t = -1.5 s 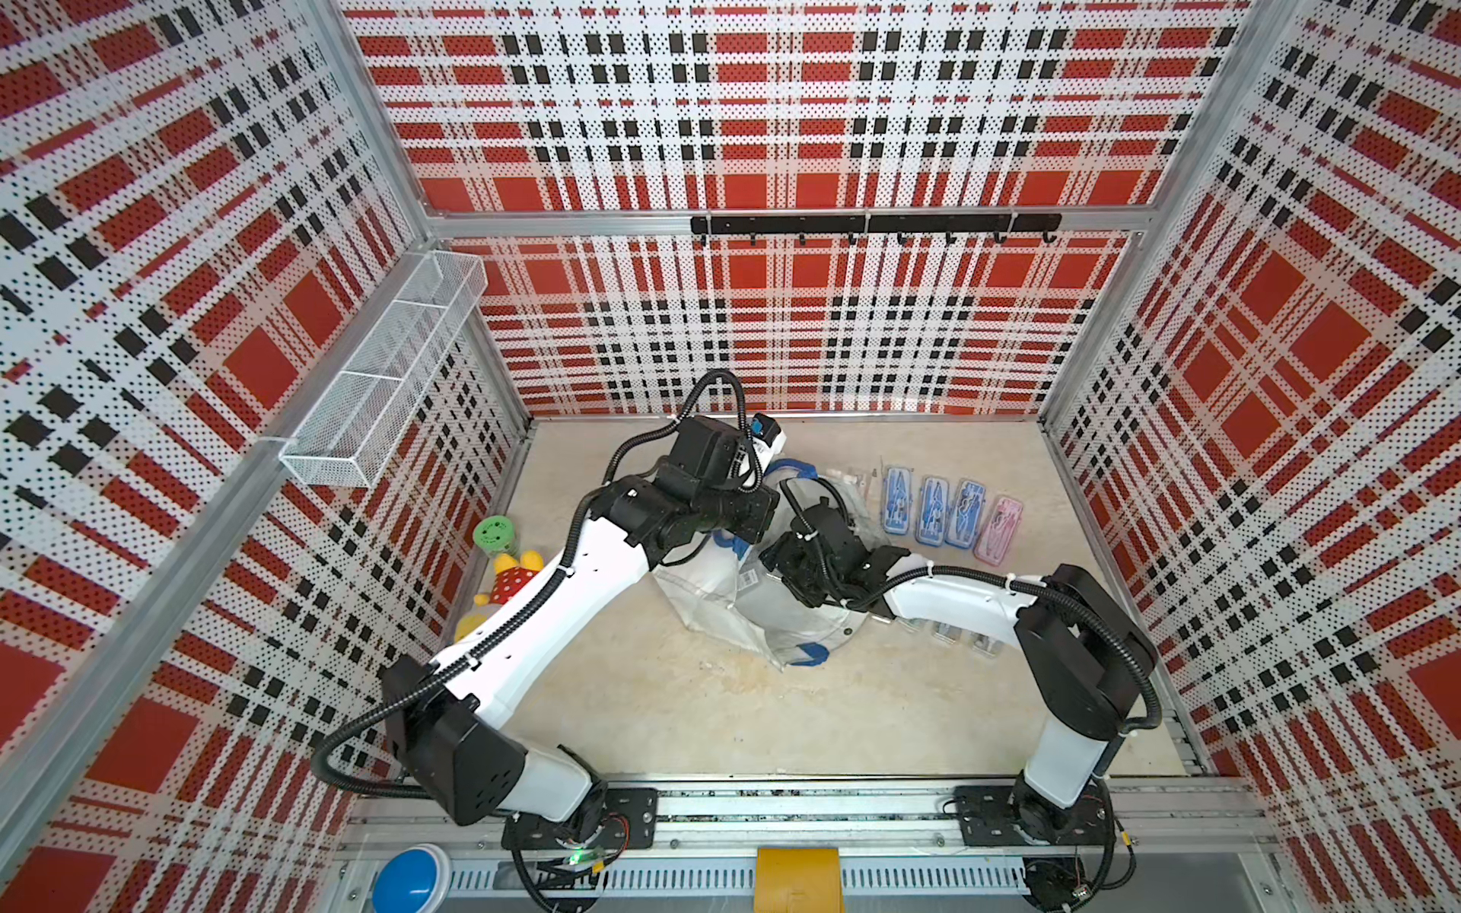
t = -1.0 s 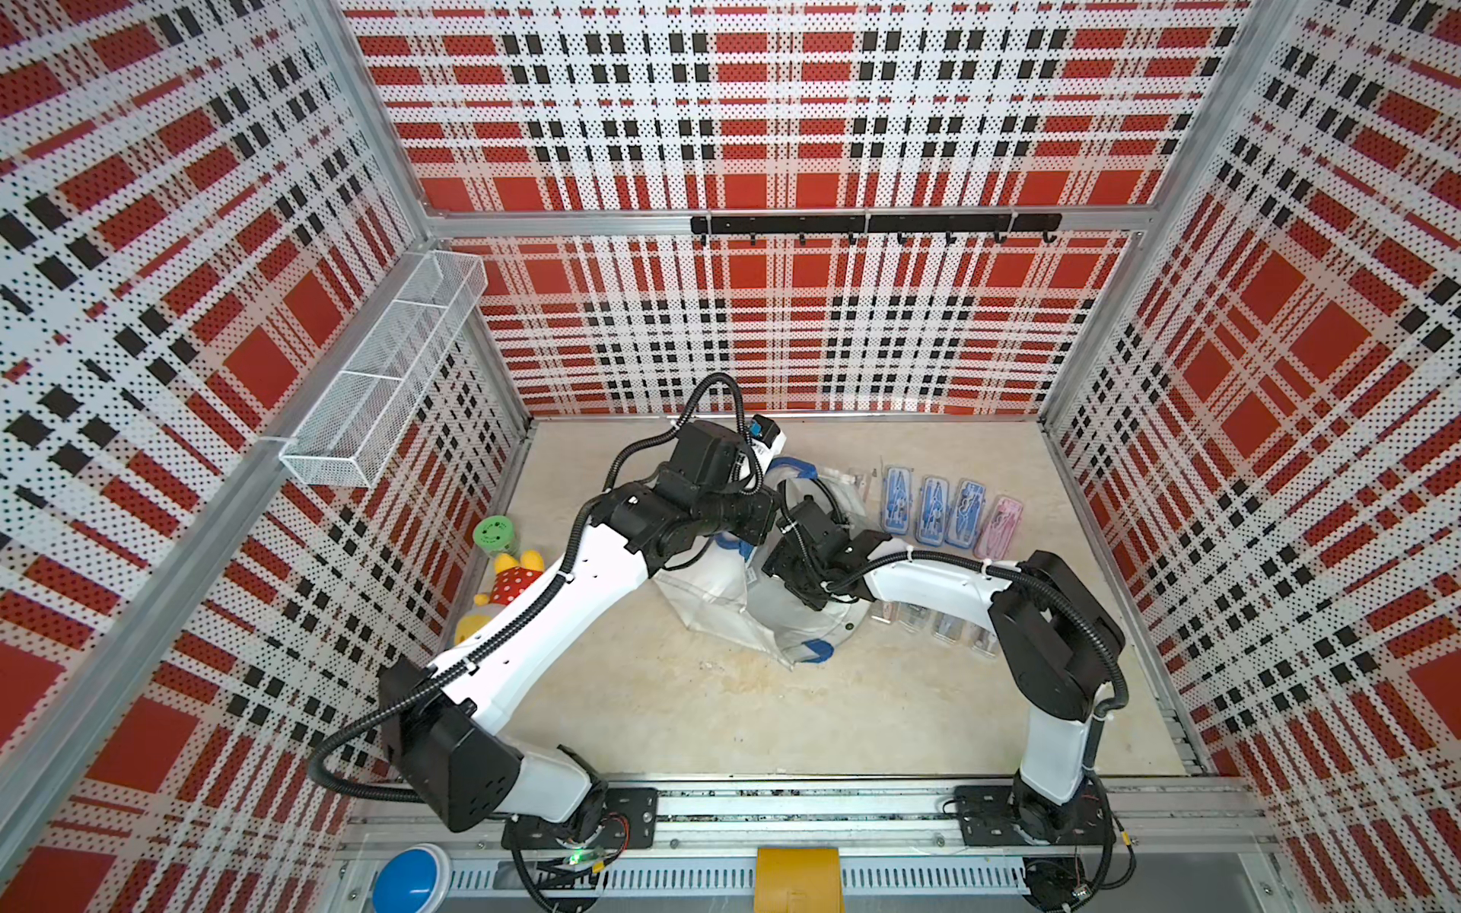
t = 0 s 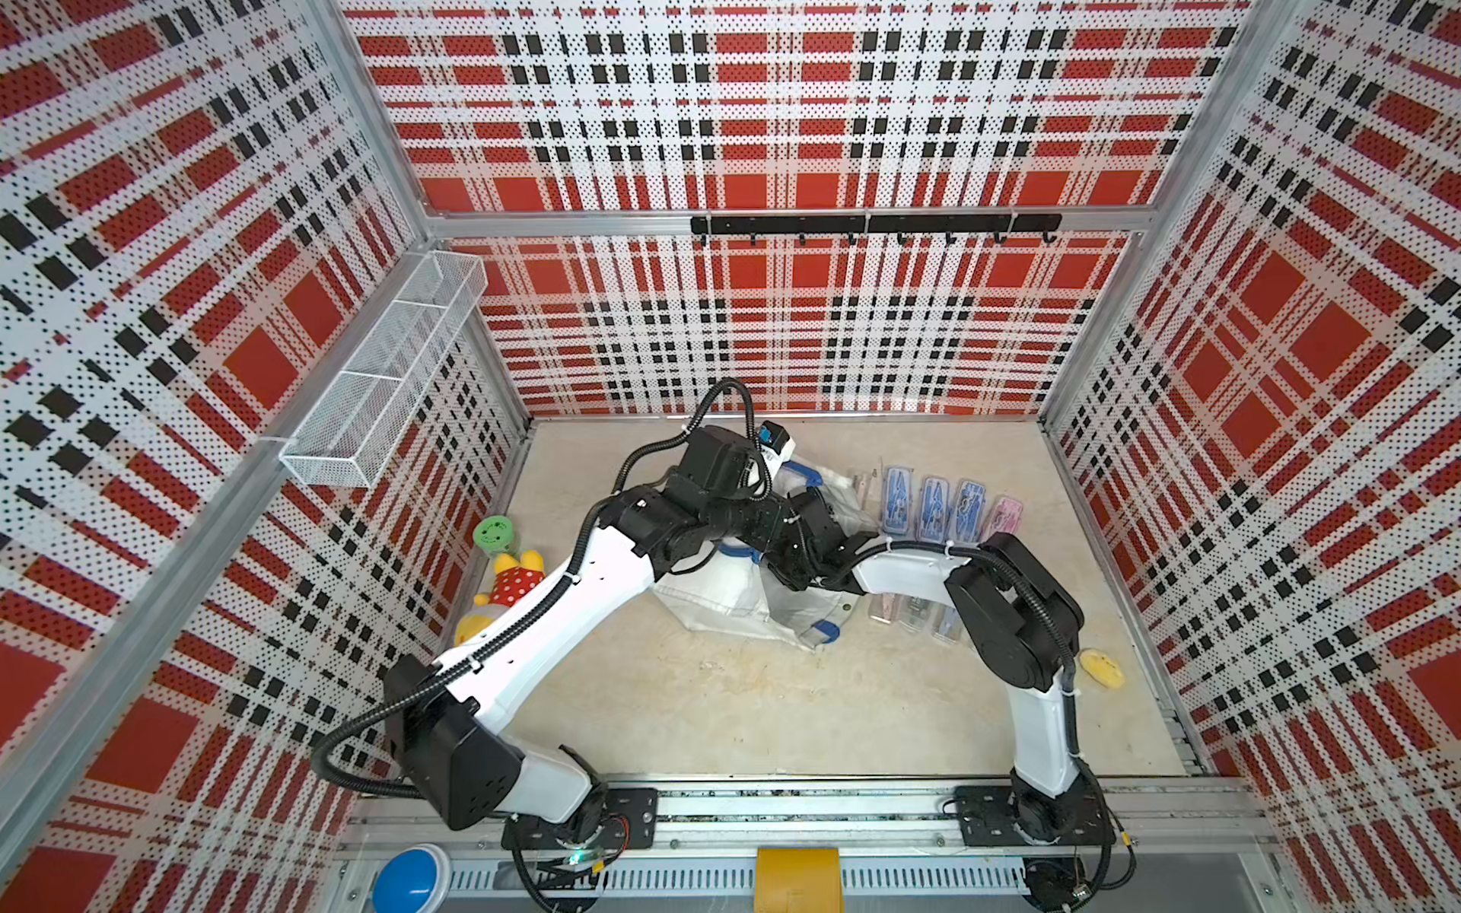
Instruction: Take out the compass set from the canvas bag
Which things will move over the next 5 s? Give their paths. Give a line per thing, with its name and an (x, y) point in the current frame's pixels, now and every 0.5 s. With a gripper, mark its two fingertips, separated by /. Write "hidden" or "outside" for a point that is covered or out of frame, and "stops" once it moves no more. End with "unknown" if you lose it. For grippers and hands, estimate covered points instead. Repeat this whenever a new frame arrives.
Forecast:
white canvas bag with blue handles: (756, 559) (757, 564) (757, 568) (758, 572) (755, 570) (746, 559) (733, 542) (721, 528) (710, 513) stops
pinkish compass set in clear case: hidden hidden hidden (743, 582) (742, 582) (738, 576) (748, 561) (780, 531) (812, 502) (831, 486) (831, 488)
robot's left gripper: (786, 509)/(787, 510) (786, 517)/(788, 518) (767, 513)/(769, 513) (766, 509)/(767, 510) (767, 510)/(768, 510) (751, 481)/(752, 481) (717, 466)/(719, 466) (694, 456)/(696, 456) (675, 452)/(676, 452) stops
robot's right gripper: (749, 548)/(770, 567) (741, 545)/(753, 562) (743, 546)/(750, 557) (740, 556)/(752, 570) (744, 560)/(750, 567) (722, 561)/(727, 567) (745, 576)/(751, 580) (835, 532)/(840, 537) (829, 516)/(834, 521) (803, 497)/(808, 502) (805, 504)/(810, 509)

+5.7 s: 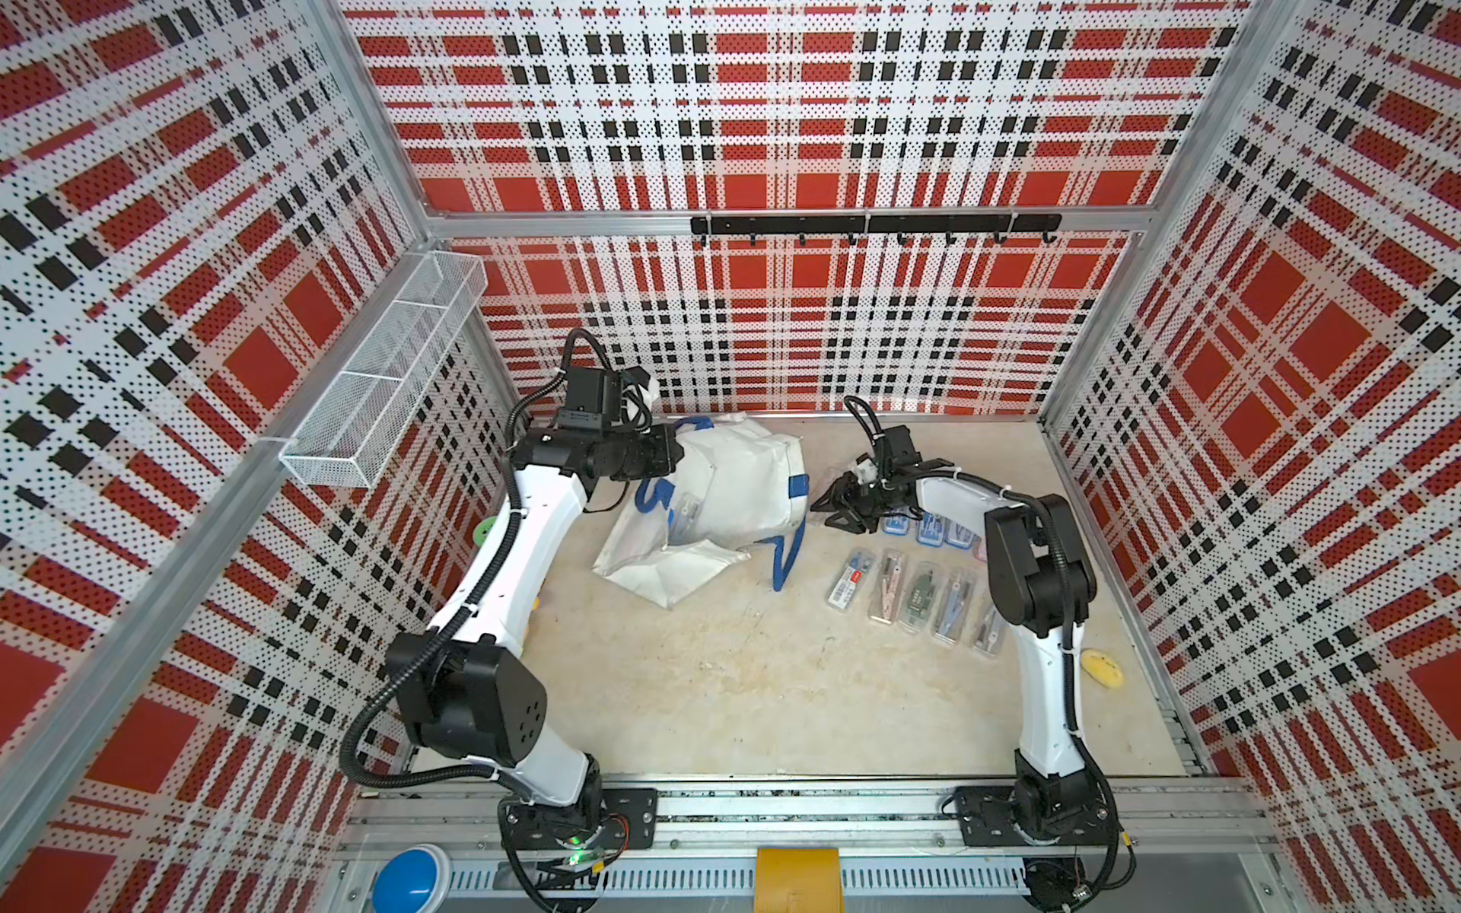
white canvas bag with blue handles: (703, 507) (724, 516) (730, 534) (737, 554) (744, 573) (748, 577) (744, 574) (736, 565) (712, 549) stops
robot's left gripper: (680, 453)/(682, 453) (711, 460)/(712, 460) (735, 472)/(737, 472) (743, 485)/(744, 485) (744, 495)/(745, 496) (750, 505)/(752, 505) (754, 510)/(756, 511) (727, 490)/(729, 490) (702, 475)/(703, 475) stops
robot's right gripper: (811, 508)/(825, 521) (831, 488)/(846, 502) (779, 538)/(793, 542) (742, 585)/(755, 589) (724, 575)/(744, 600) (719, 563)/(735, 591) (712, 559)/(721, 579) (708, 555)/(719, 574) (713, 540)/(727, 557) (761, 515)/(774, 525) (768, 503)/(783, 509)

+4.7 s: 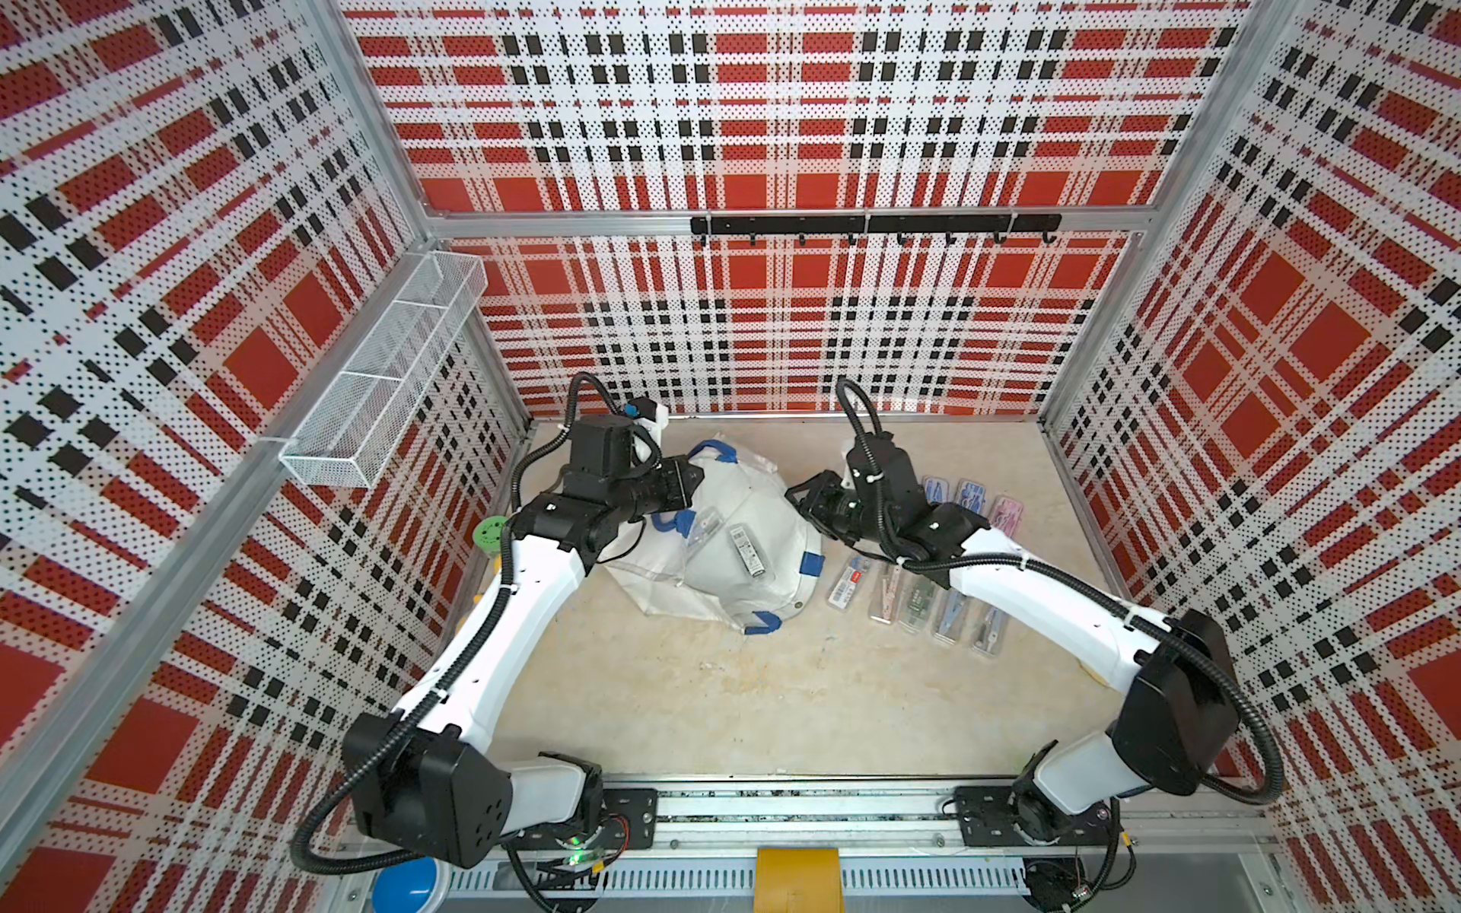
robot's left gripper: (697, 473)/(699, 473) (699, 474)/(701, 473) (702, 473)/(703, 473) (702, 472)/(704, 471) (703, 472)/(705, 472) (703, 472)/(705, 472) (702, 470)/(704, 470) (706, 471)/(707, 471) (711, 479)/(713, 479) (728, 460)/(729, 459) (746, 484)/(747, 484)
robot's right gripper: (787, 493)/(799, 502) (728, 545)/(746, 544) (730, 576)/(760, 572) (730, 560)/(767, 554) (734, 566)/(768, 561) (739, 567)/(760, 565) (746, 560)/(763, 559) (733, 558)/(764, 557) (725, 556)/(759, 554) (729, 567)/(766, 567) (746, 575)/(788, 582)

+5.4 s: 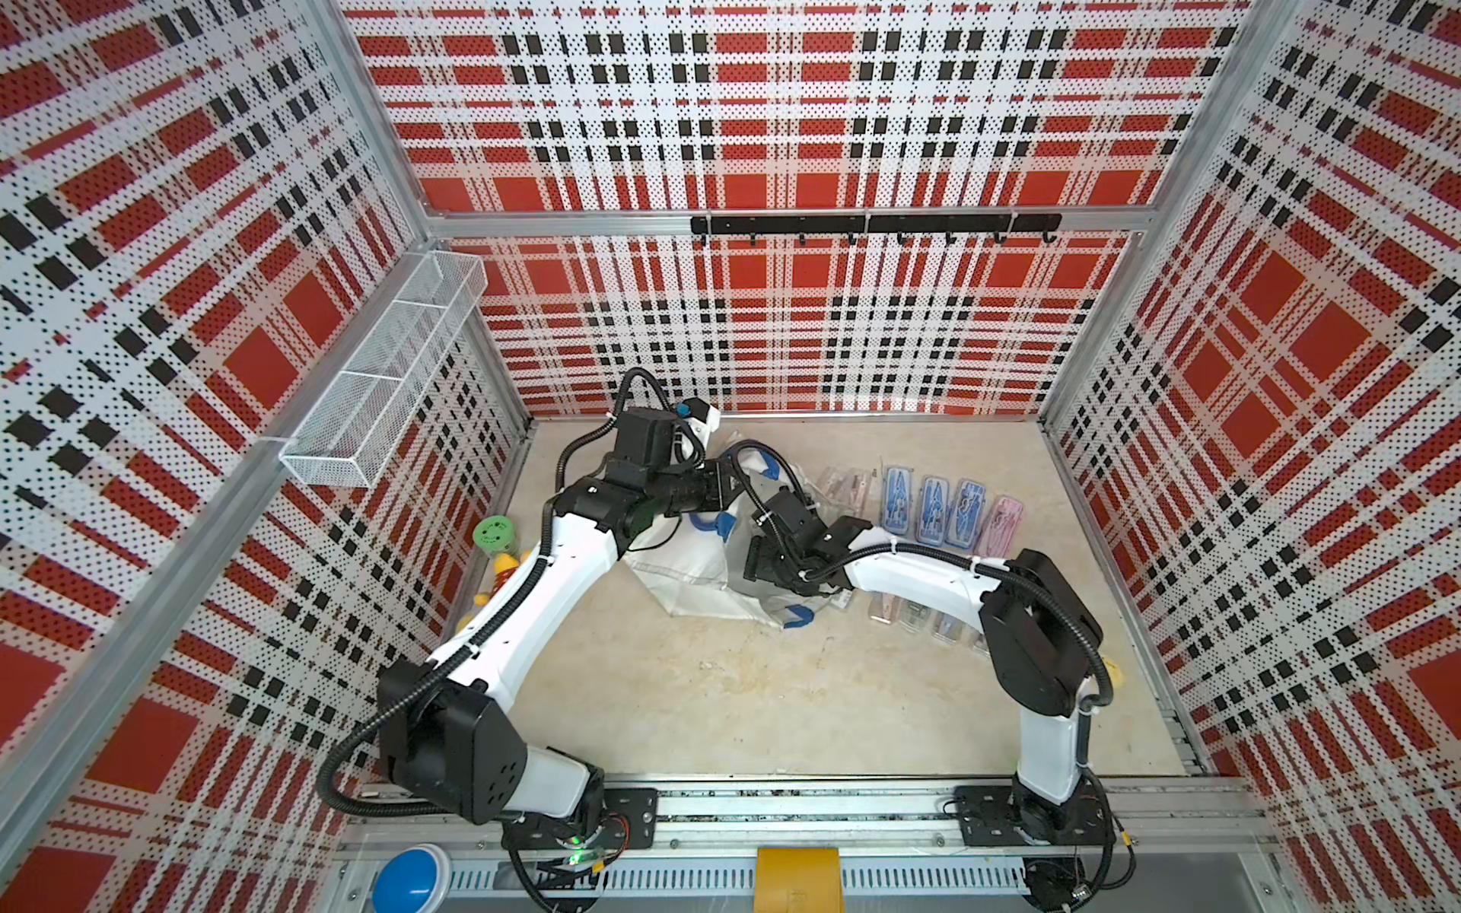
white canvas bag with blue handles: (730, 546) (721, 546) (721, 551) (723, 555) (728, 556) (731, 559) (739, 566) (749, 574) (740, 569) (725, 572) (720, 573)
robot's left gripper: (747, 482)/(748, 482) (745, 486)/(746, 486) (736, 475)/(743, 475) (702, 509)/(736, 514) (694, 532)/(732, 534) (733, 540)/(736, 540) (710, 539)/(713, 541) (723, 549)/(726, 551) stops
robot's right gripper: (748, 565)/(787, 576) (749, 564)/(777, 570) (729, 580)/(748, 586) (715, 586)/(730, 596) (703, 578)/(717, 590) (711, 583)/(728, 598) (736, 573)/(760, 592) (752, 589)/(787, 605) (744, 586)/(782, 593) (733, 576)/(770, 575) (739, 578)/(764, 579)

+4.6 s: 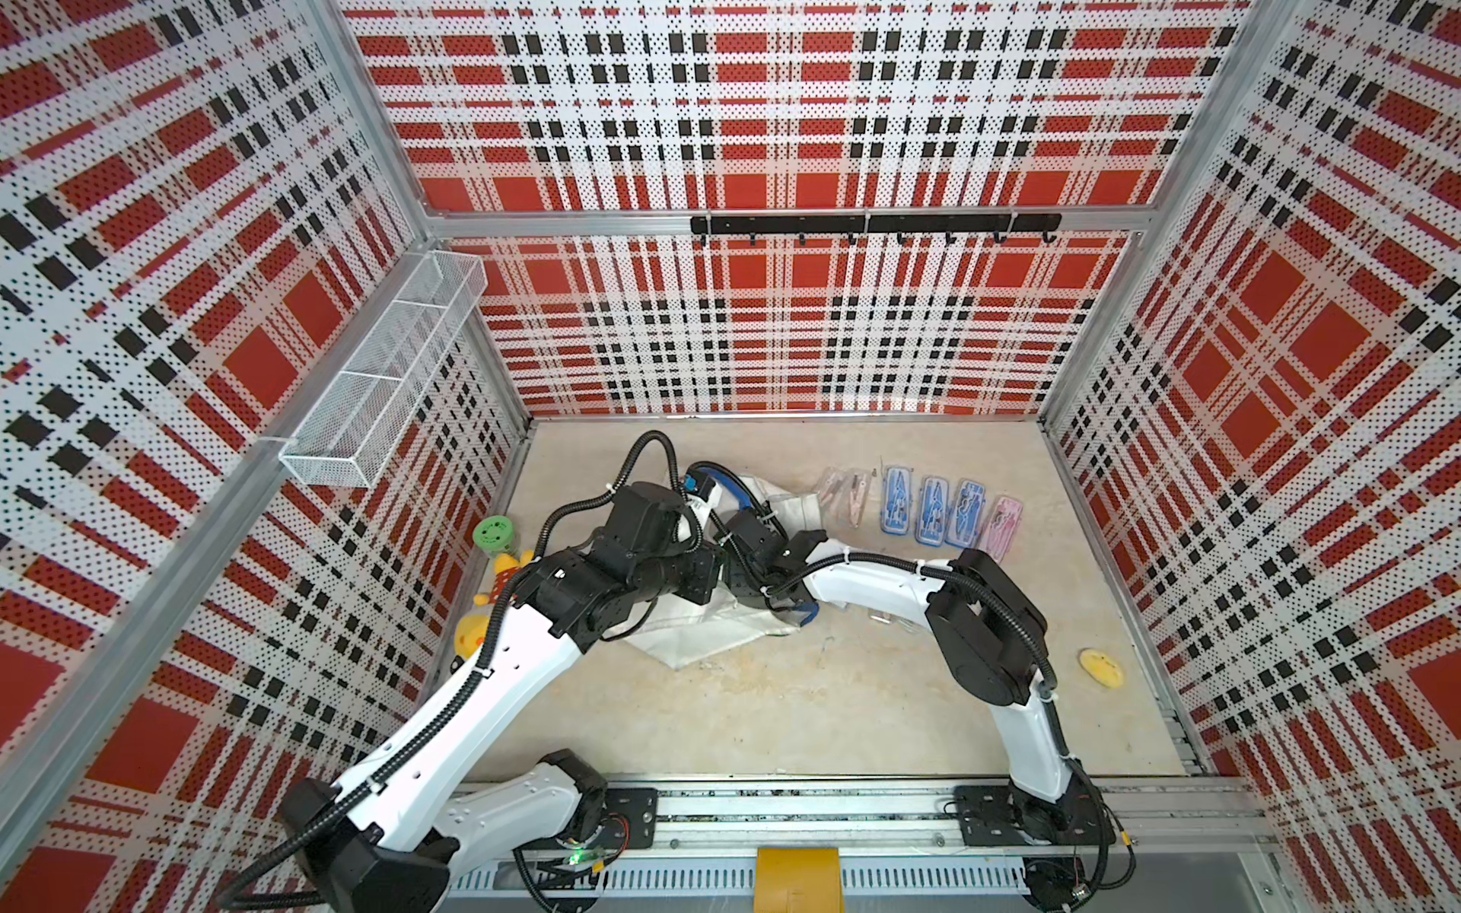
white canvas bag with blue handles: (721, 573) (719, 573) (714, 571) (725, 552) (736, 549) (739, 547) (739, 548) (748, 566) stops
robot's left gripper: (719, 556)/(723, 558) (713, 555)/(717, 556) (711, 541)/(715, 542) (714, 526)/(717, 527) (723, 516)/(726, 517) (719, 518)/(722, 519) (731, 524)/(735, 524) (741, 537)/(745, 538) stops
robot's right gripper: (733, 575)/(767, 574) (741, 578)/(763, 578) (741, 565)/(759, 568) (766, 548)/(784, 553) (769, 567)/(792, 575) (716, 607)/(735, 613) (707, 599)/(732, 607) (737, 569)/(763, 584) (739, 567)/(761, 589) (723, 548)/(736, 569) (718, 543)/(728, 558)

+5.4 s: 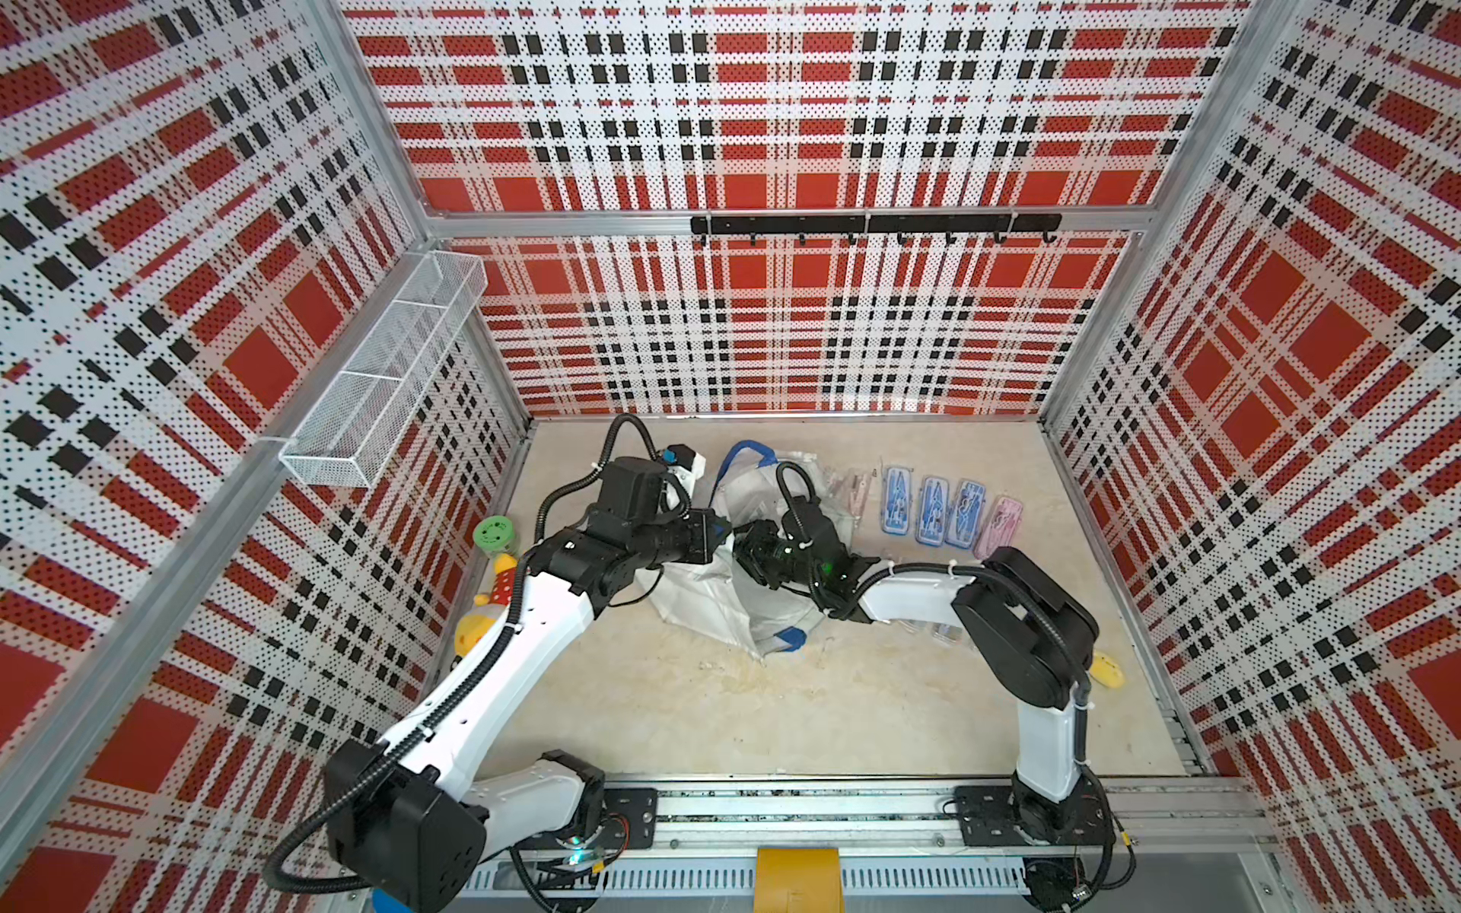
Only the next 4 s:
white canvas bag with blue handles: (746, 557) (729, 536) (710, 515) (692, 506) (697, 507) (714, 514) (737, 532) (756, 555) (767, 553)
gray compass set in clear case: hidden hidden (815, 543) (815, 571) (809, 578) (812, 580) (815, 580) hidden hidden
robot's left gripper: (723, 527)/(726, 528) (701, 512)/(704, 511) (667, 496)/(670, 495) (648, 486)/(652, 485) (664, 488)/(668, 488) (688, 490)/(691, 490) (718, 504)/(721, 505) (738, 529)/(741, 530) (735, 544)/(738, 546)
robot's right gripper: (723, 534)/(733, 549) (747, 538)/(760, 551) (812, 529)/(827, 542) (797, 573)/(814, 587) (793, 577)/(810, 592) (798, 571)/(823, 595) (801, 552)/(818, 561) (757, 578)/(774, 588) (730, 563)/(744, 585)

